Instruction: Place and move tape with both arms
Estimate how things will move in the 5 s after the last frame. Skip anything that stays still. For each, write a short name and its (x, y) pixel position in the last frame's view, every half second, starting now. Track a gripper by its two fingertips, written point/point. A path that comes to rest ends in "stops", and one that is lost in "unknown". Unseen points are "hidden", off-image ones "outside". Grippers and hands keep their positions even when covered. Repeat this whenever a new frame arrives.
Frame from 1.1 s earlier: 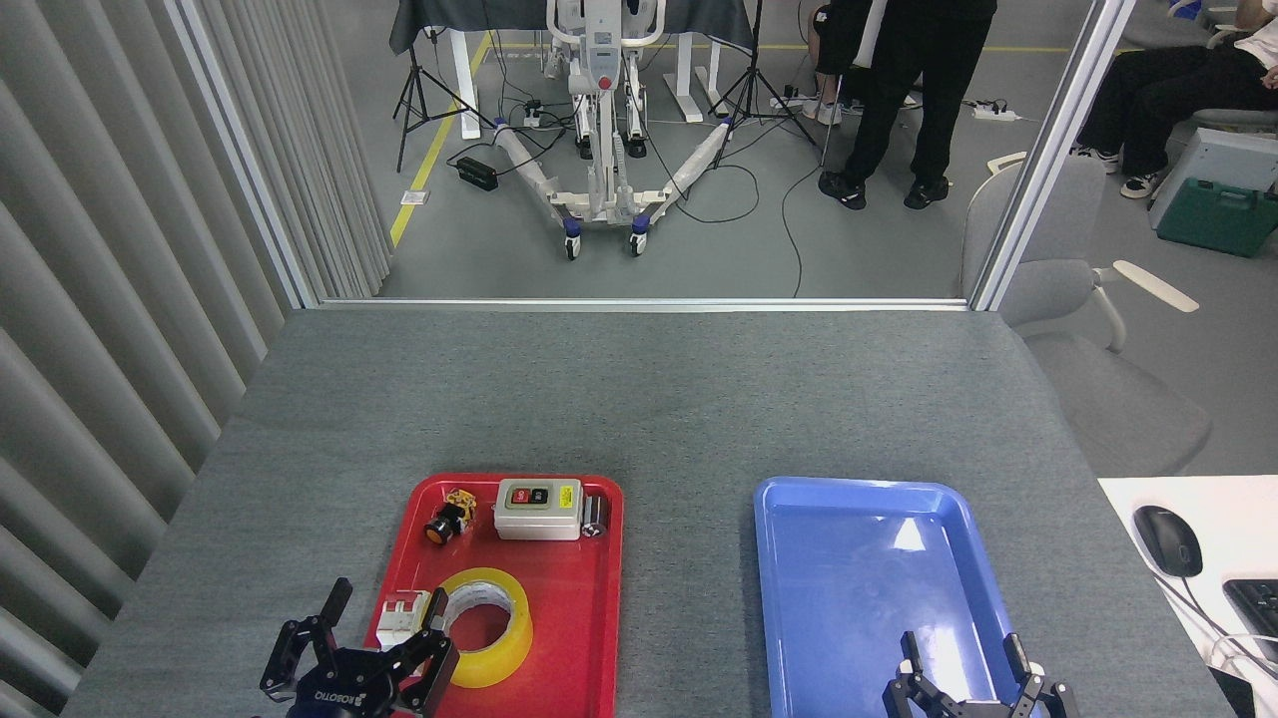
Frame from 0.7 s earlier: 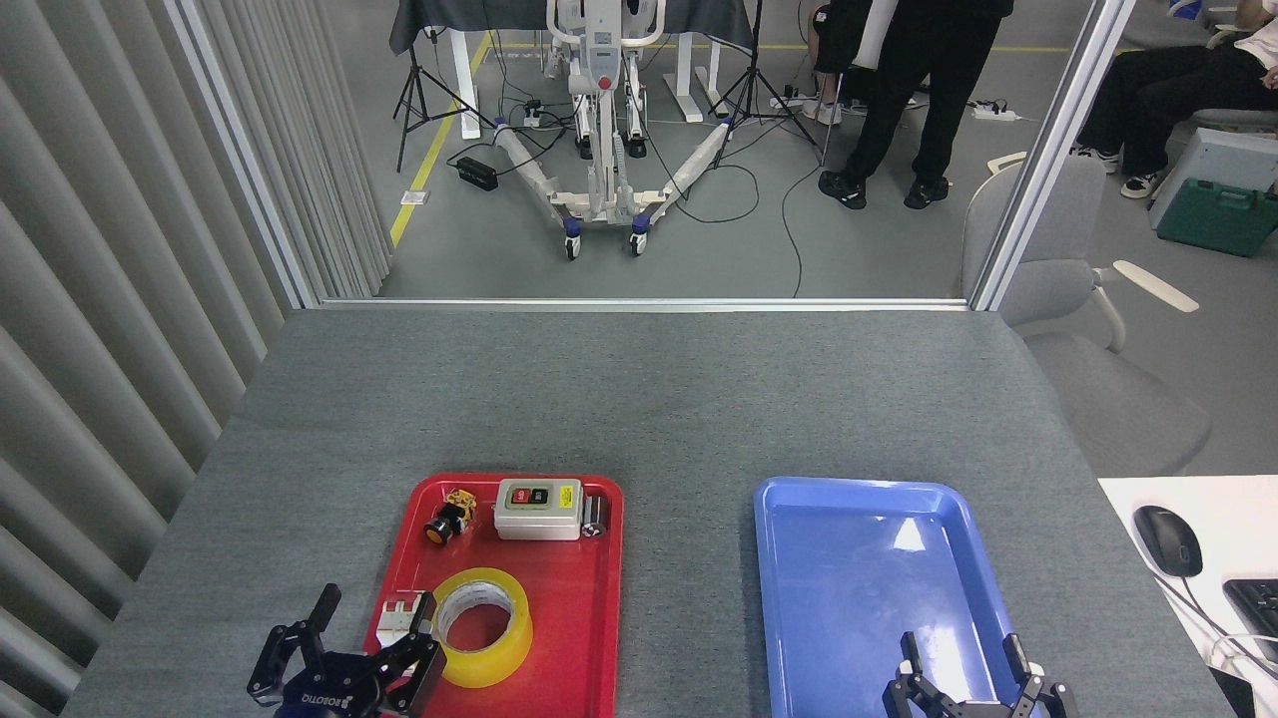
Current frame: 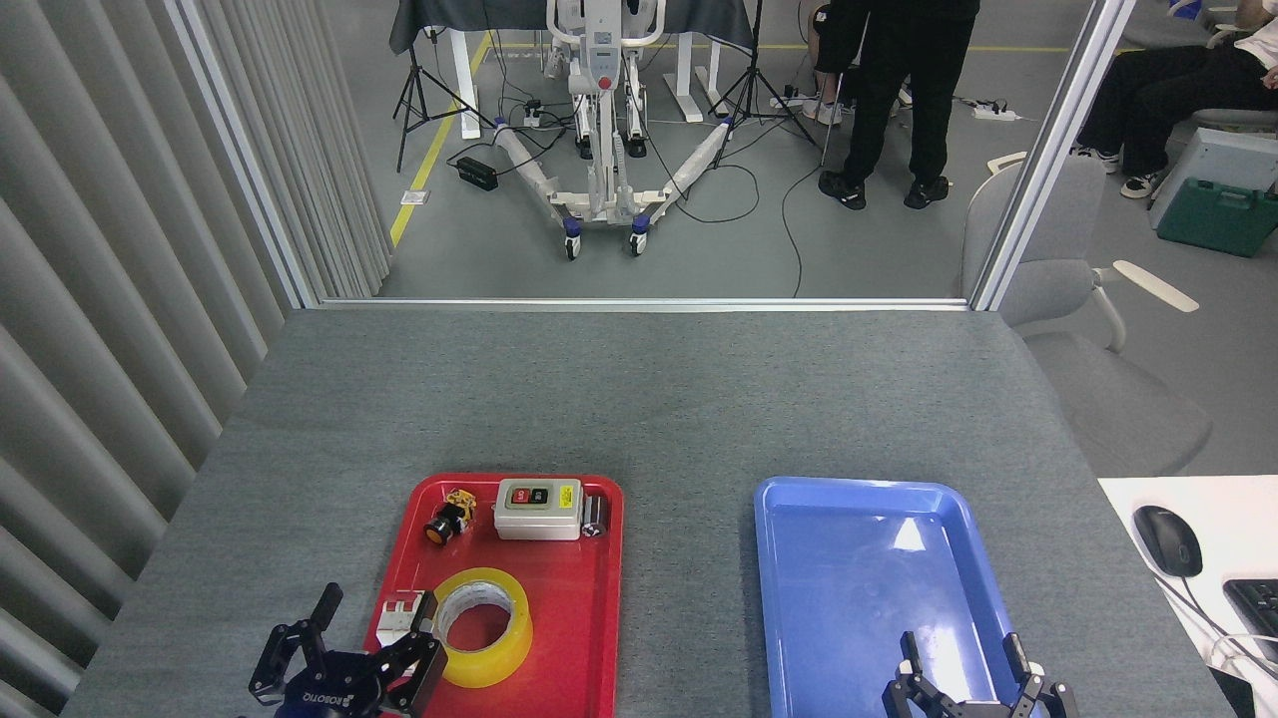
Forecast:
yellow tape roll: (479, 626) (479, 626) (479, 626) (479, 626) (479, 626) (479, 626) (497, 617) (598, 569) (719, 571) (784, 618) (797, 624)
robot's left gripper: (345, 582)/(432, 591) (346, 581)/(434, 591) (376, 565)/(459, 575) (398, 559)/(476, 580) (425, 531)/(483, 582) (419, 577)/(473, 622) (480, 605)/(480, 605) (588, 514)/(588, 514) (730, 567)/(730, 567) (778, 597)/(778, 597) (804, 612)/(804, 612)
robot's right gripper: (1002, 635)/(907, 636) (1002, 634)/(907, 635) (1005, 630)/(910, 630) (1010, 626)/(915, 627) (1006, 630)/(912, 631) (994, 637)/(902, 640) (996, 631)/(904, 634) (997, 622)/(905, 625) (917, 572)/(846, 627) (861, 615)/(810, 704) (802, 634)/(761, 712)

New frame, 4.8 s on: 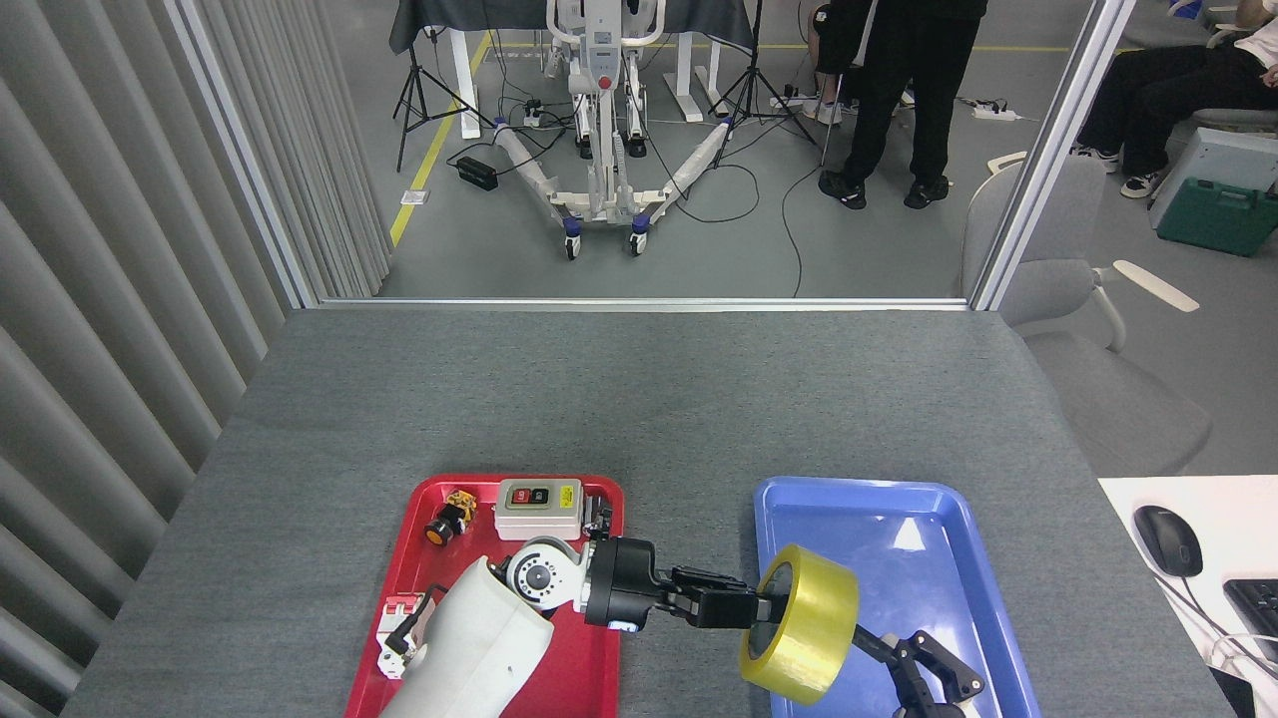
yellow tape roll: (801, 624) (792, 623) (803, 615) (874, 565) (914, 565) (899, 616) (885, 613) stops
robot's left gripper: (792, 603)/(792, 603) (770, 585)/(792, 605) (670, 513)/(688, 522) (404, 465)/(434, 471) (310, 528)/(389, 531) (324, 560)/(400, 563) (348, 521)/(427, 537) (348, 537)/(426, 551) (310, 551)/(393, 566) (299, 546)/(386, 564) (340, 562)/(422, 573)
robot's right gripper: (842, 630)/outside (764, 661)/(752, 684) (766, 677)/(766, 677) (850, 580)/(850, 580) (886, 591)/(886, 591) (864, 615)/(864, 615) (922, 618)/(848, 611) (981, 516)/(899, 518) (1001, 541)/(909, 546) (1011, 563)/(919, 560) (1009, 587)/(918, 581)

